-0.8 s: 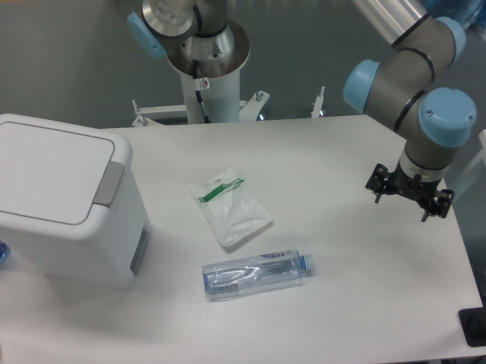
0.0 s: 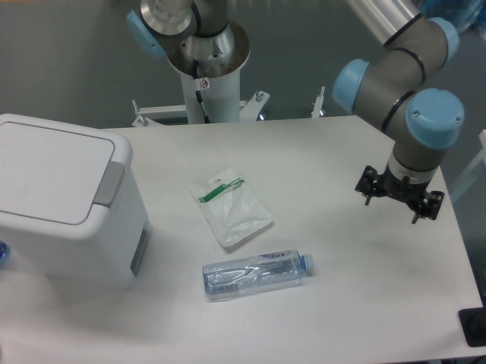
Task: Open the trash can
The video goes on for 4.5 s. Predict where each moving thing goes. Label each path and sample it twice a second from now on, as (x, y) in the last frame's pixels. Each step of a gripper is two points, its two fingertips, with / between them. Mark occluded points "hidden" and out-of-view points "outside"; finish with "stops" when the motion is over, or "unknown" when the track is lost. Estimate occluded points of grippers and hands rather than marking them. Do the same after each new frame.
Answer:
gripper: (416, 220)/(372, 203) (379, 212)/(335, 198) (327, 213)/(282, 199) (271, 213)/(222, 197) (215, 190)/(162, 165) (162, 198)/(110, 169) (166, 207)/(115, 180) (166, 213)/(116, 187) (167, 216)/(118, 190) (271, 206)/(216, 186)

